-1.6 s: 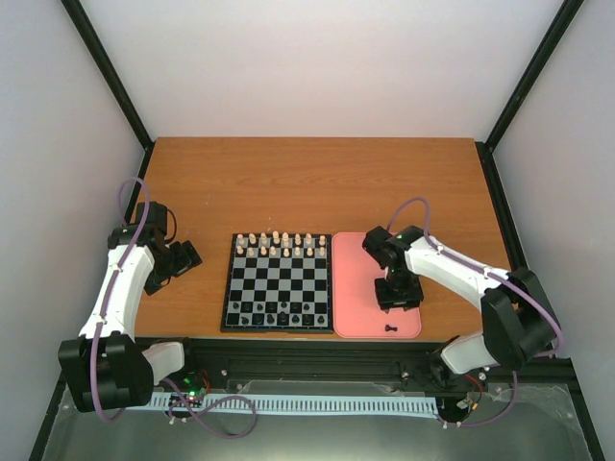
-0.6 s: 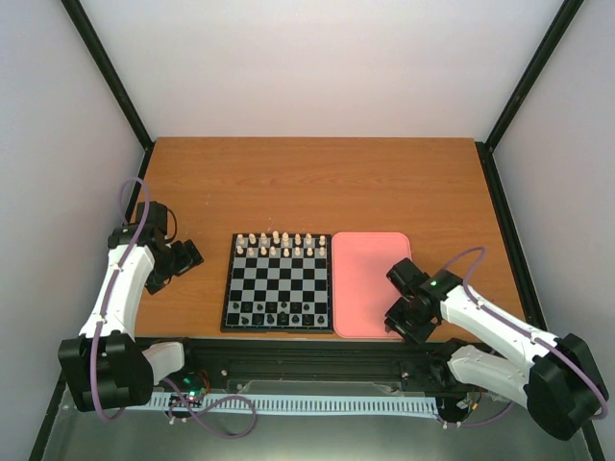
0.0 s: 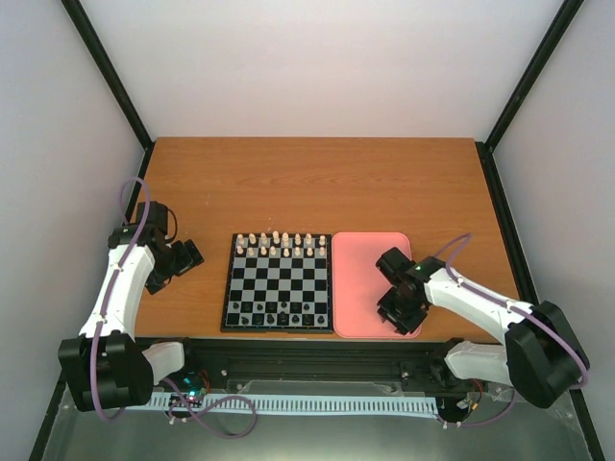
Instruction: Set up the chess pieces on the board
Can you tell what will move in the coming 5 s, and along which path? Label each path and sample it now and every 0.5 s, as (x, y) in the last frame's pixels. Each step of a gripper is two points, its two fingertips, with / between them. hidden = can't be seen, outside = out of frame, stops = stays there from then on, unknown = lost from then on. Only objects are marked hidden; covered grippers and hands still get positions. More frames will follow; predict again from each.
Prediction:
black chess rook: (397, 329) (406, 325) (413, 321) hidden (402, 322) (374, 305) (350, 293) (339, 299) (339, 299) (339, 299) hidden
robot's right gripper: (385, 320)/(395, 330) (398, 314)/(410, 321) (406, 317)/(418, 321) (407, 326)/(416, 329) (409, 325)/(413, 326) (377, 309)/(379, 310) (357, 295)/(371, 299) (362, 283)/(376, 283) (352, 283)/(361, 289) (337, 295)/(343, 302) (338, 288)/(343, 296)

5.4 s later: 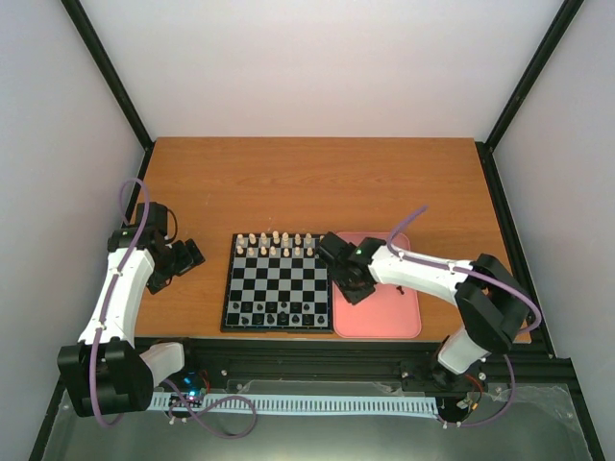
black chess rook: hidden hidden (365, 308) (365, 308) (363, 307) (364, 306) (369, 311) (384, 322) (383, 321) (378, 323) (375, 324)
robot's right gripper: (345, 283)/(350, 291) (359, 286)/(371, 291) (362, 305)/(373, 308) (362, 303)/(372, 307) (362, 298)/(371, 302) (359, 298)/(370, 302) (365, 303)/(368, 304) (360, 301)/(372, 306) (380, 304)/(394, 310) (383, 315)/(397, 321) (372, 305)/(388, 310)

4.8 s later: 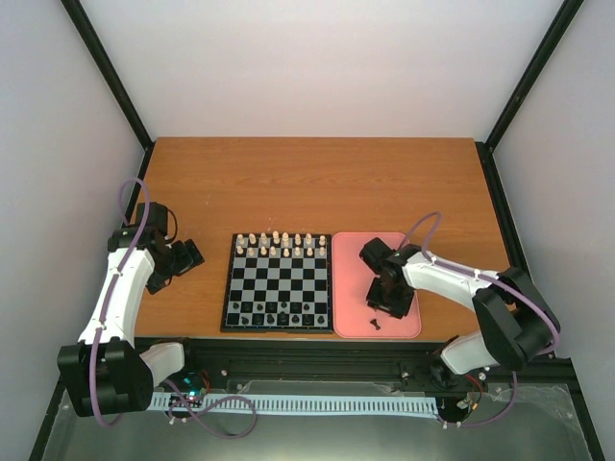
black chess rook: (375, 324) (375, 324) (377, 324) (379, 325) (375, 318) (352, 282) (316, 228) (290, 189) (282, 178) (279, 173) (276, 168)
robot's left gripper: (165, 282)/(198, 262) (165, 282)/(197, 262) (165, 282)/(197, 262) (165, 282)/(197, 262) (165, 282)/(197, 262) (173, 270)/(204, 249) (213, 233)/(232, 216) (257, 207)/(271, 205) (268, 196)/(283, 195) (272, 178)/(284, 178) (273, 170)/(279, 169)
robot's right gripper: (376, 308)/(390, 314) (364, 317)/(380, 315) (370, 321)/(381, 318) (371, 322)/(380, 320) (373, 321)/(378, 320) (351, 282)/(356, 283) (315, 226)/(319, 229) (288, 174)/(291, 178) (283, 168)/(286, 172) (277, 164)/(280, 169) (275, 162)/(278, 166)

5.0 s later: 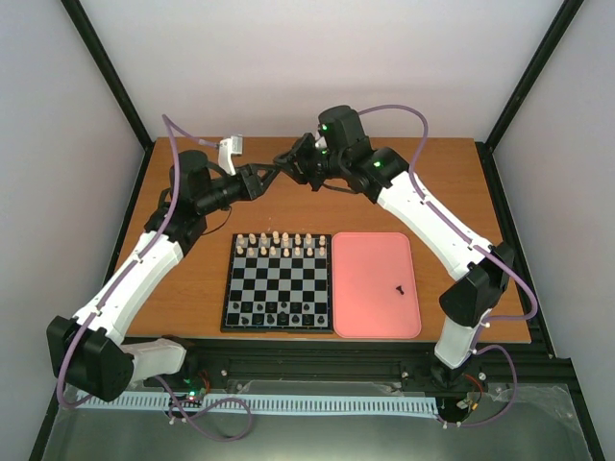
black chess rook: (276, 168) (276, 168) (275, 165) (275, 165) (274, 170) (275, 180) (250, 203) (227, 261) (220, 311) (228, 317) (231, 319)
robot's left gripper: (273, 169)/(279, 168) (274, 168)/(281, 167) (276, 165)/(281, 165) (280, 167)/(283, 168) (275, 173)/(277, 174) (277, 185)/(279, 186) (254, 207)/(256, 208) (219, 271)/(222, 271) (217, 316)/(220, 315) (226, 322)/(229, 322) (229, 324)/(232, 323)
robot's right gripper: (275, 161)/(278, 166) (275, 160)/(278, 164) (273, 157)/(276, 162) (274, 157)/(277, 162) (271, 163)/(273, 167) (265, 160)/(275, 173) (302, 167)/(316, 178) (352, 203)/(372, 208) (365, 215)/(385, 218) (369, 218)/(389, 221) (372, 218)/(391, 220)

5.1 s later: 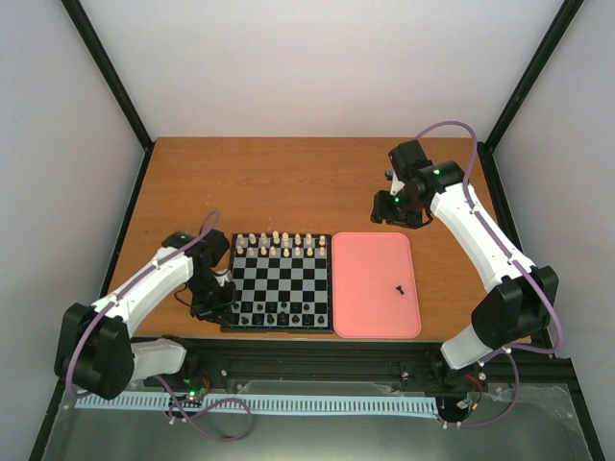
robot's left gripper: (230, 325)/(233, 324) (232, 326)/(235, 325) (231, 325)/(234, 324) (231, 325)/(234, 324) (231, 324)/(235, 323) (228, 323)/(238, 321) (222, 302)/(242, 298) (223, 273)/(243, 269) (230, 266)/(249, 262) (233, 265)/(251, 261) (235, 261)/(253, 257)
robot's right gripper: (372, 219)/(391, 222) (374, 217)/(393, 221) (374, 217)/(392, 220) (373, 218)/(392, 221) (374, 218)/(392, 221) (374, 217)/(393, 221) (371, 218)/(395, 222) (395, 269)/(416, 271) (401, 291)/(413, 292) (399, 287)/(408, 288) (396, 284)/(405, 285)

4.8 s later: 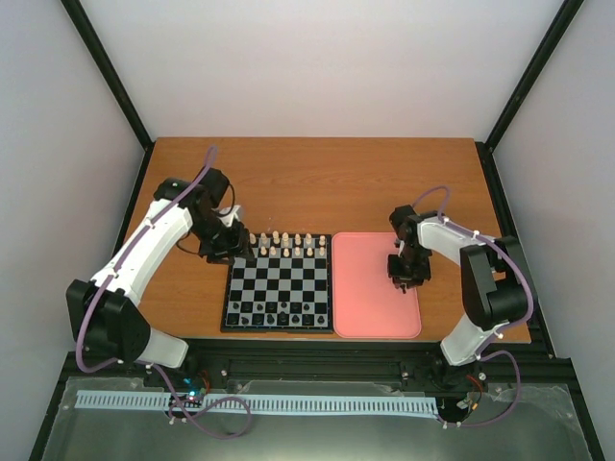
black chess pawn: (404, 289) (404, 289) (402, 288) (392, 275) (367, 234) (358, 210) stops
robot's left gripper: (235, 262)/(253, 258) (235, 261)/(253, 257) (235, 265)/(253, 260) (235, 266)/(253, 262) (264, 240)/(275, 239) (321, 226)/(334, 233) (341, 202)/(354, 211) (347, 210)/(359, 221) (355, 214)/(365, 223) (355, 208)/(365, 217) (358, 208)/(362, 212)
robot's right gripper: (397, 286)/(406, 287) (396, 285)/(405, 286) (398, 287)/(405, 288) (393, 281)/(398, 282) (361, 229)/(364, 233) (358, 203)/(360, 208) stops

